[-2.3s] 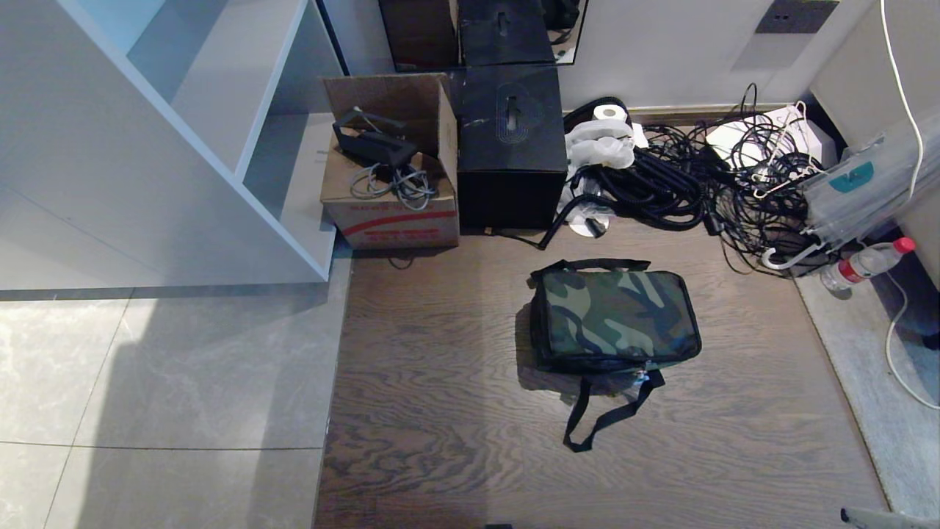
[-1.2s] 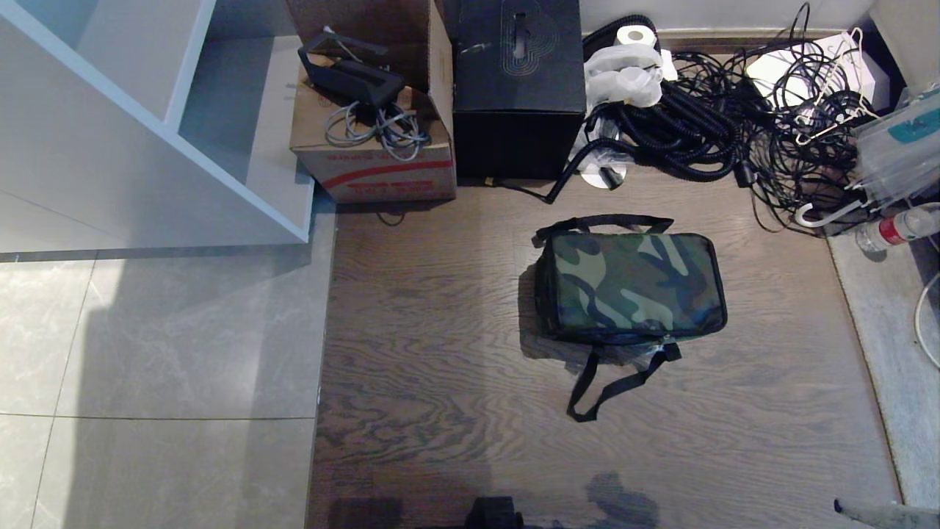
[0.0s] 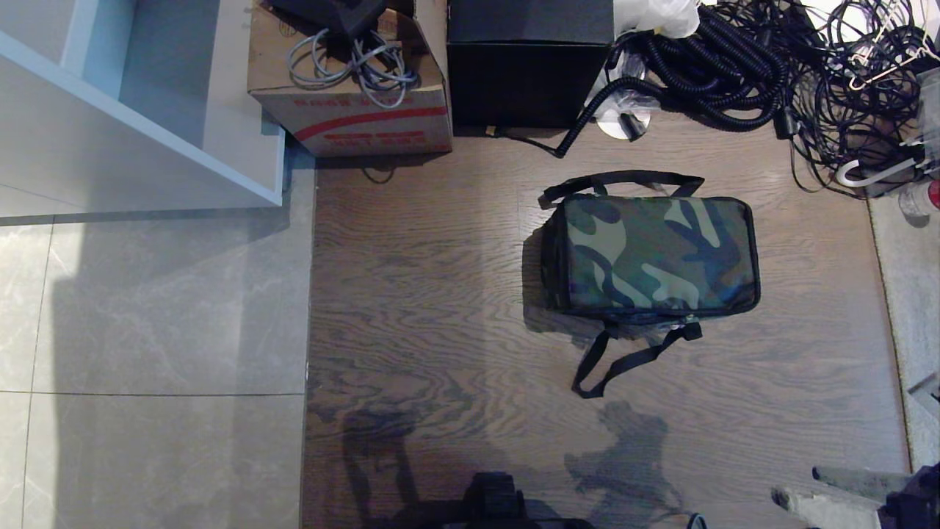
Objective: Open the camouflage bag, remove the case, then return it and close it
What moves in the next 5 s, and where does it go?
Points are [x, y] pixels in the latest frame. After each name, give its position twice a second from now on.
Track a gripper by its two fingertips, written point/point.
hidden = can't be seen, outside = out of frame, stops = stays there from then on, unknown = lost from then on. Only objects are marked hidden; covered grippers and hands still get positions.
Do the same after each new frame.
robot's right gripper: [769, 498]/[810, 473] [716, 413]/[770, 405] [680, 351]/[734, 345] [640, 346]/[692, 345] [638, 332]/[693, 334] [643, 326]/[685, 332] [664, 327]/[665, 327] [676, 343]/[678, 343] [697, 339]/[698, 339] [721, 333]/[722, 333] [741, 323]/[742, 323]

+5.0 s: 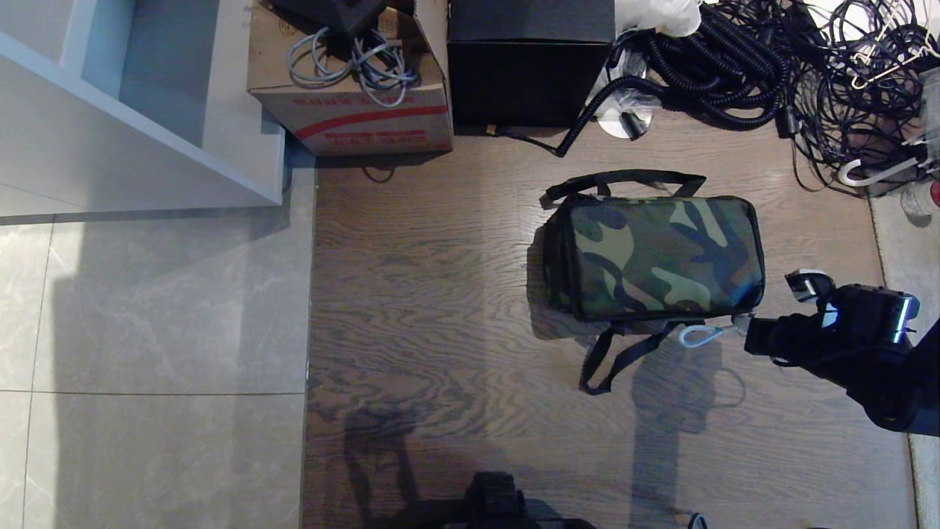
camouflage bag: [654, 260] [655, 268] [654, 275] [654, 278] [656, 278] [657, 278] [658, 277] [659, 276] [662, 275] [665, 274] [639, 281]
robot's right gripper: [741, 323]/[742, 323] [714, 361]/[715, 361] [676, 376]/[677, 376] [720, 374]/[721, 374] [755, 371]/[756, 370] [758, 361]/[760, 361] [765, 325]/[766, 325] [765, 288]/[767, 288] [775, 250]/[777, 251] [773, 254]/[775, 254] [715, 322]/[716, 323]

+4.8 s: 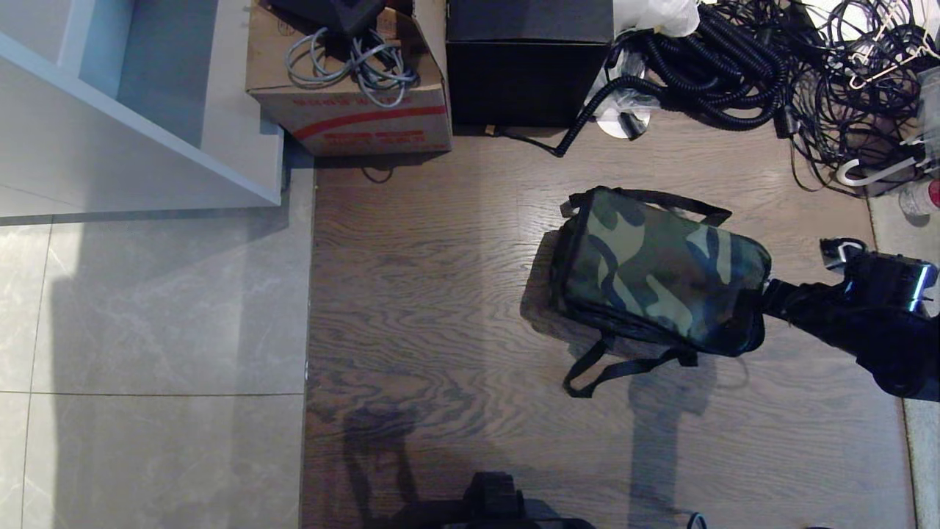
camouflage bag: [660, 273] [613, 291] [624, 294] [642, 285] [638, 285] [633, 276] [631, 275] [626, 273] stops
robot's right gripper: [741, 298]/[742, 299] [699, 339]/[700, 340] [738, 310]/[739, 311] [754, 281]/[755, 282] [742, 288]/[744, 289] [727, 284]/[758, 288] [715, 322]/[762, 323] [708, 306]/[757, 316] [715, 297]/[747, 327] [705, 282]/[731, 326] [694, 274]/[712, 329]

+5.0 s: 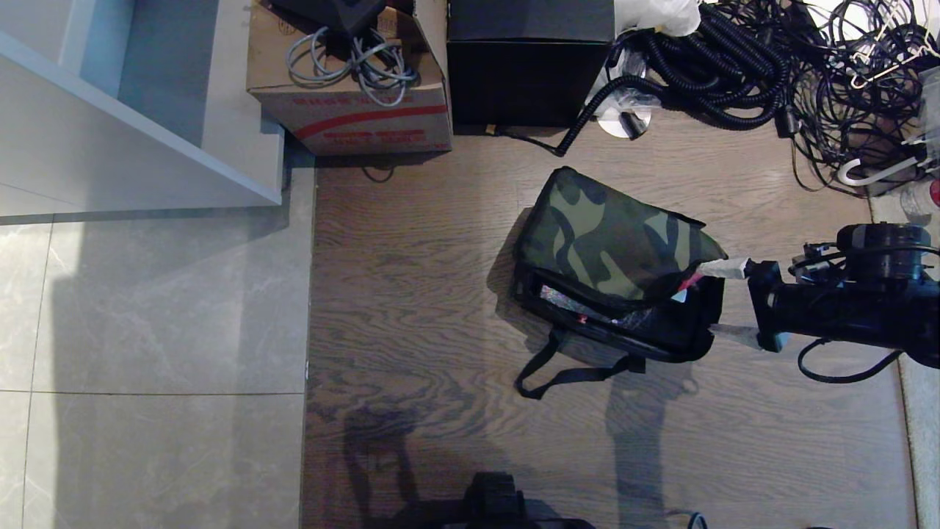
camouflage bag: [620, 270] [620, 270] [620, 270] [620, 270] [620, 270] [620, 270] [629, 264] [641, 233] [620, 264] stops
robot's right gripper: [694, 274]/[712, 329] [705, 247]/[720, 304] [710, 246]/[723, 305] [705, 271]/[715, 308] [708, 293]/[708, 294] [708, 283]/[708, 284] [750, 195]/[750, 197] [777, 161]/[778, 183] [791, 145]/[798, 185] [778, 222]/[785, 242] [806, 346]/[807, 347]

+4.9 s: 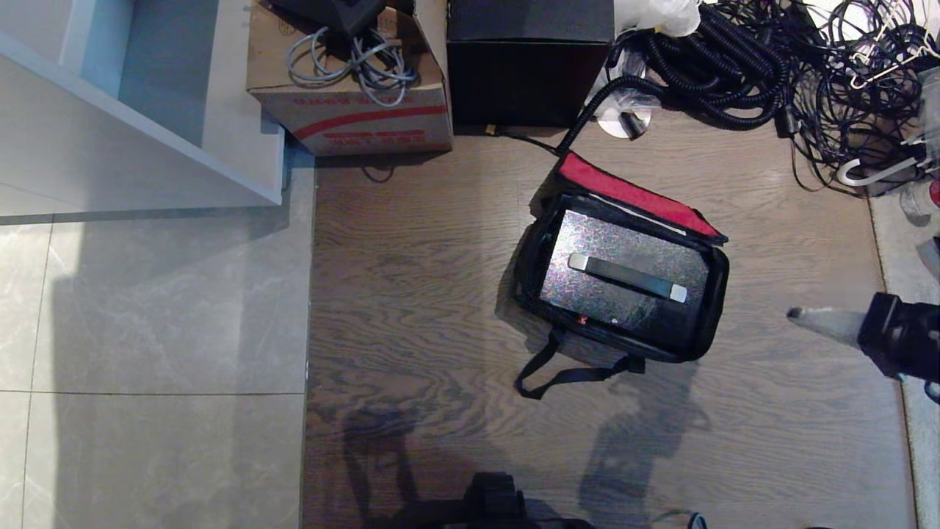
robot's right gripper: [789, 318]/[790, 318] [864, 453]/[866, 452] outside outside outside stops

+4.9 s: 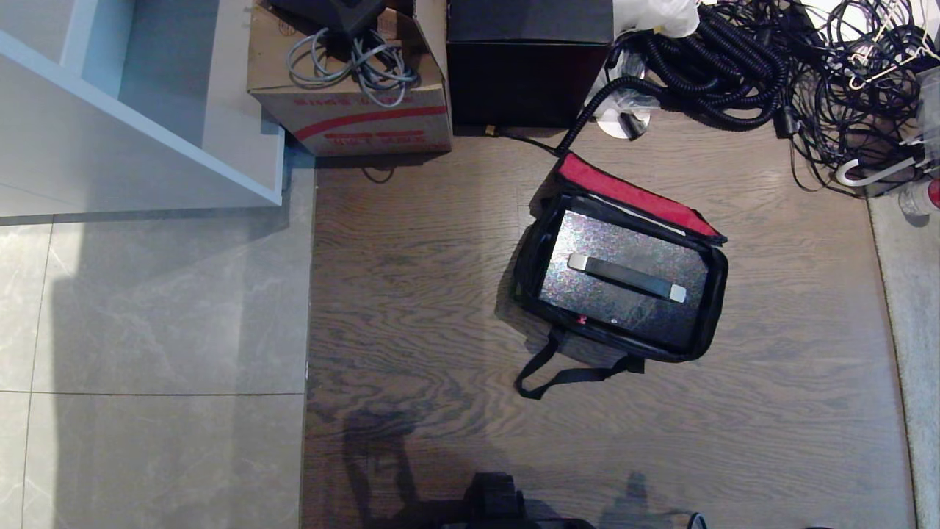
camouflage bag: [620, 264] [620, 264] [620, 264] [620, 264] [620, 264] [615, 272] [606, 288] [598, 305] [595, 313] stops

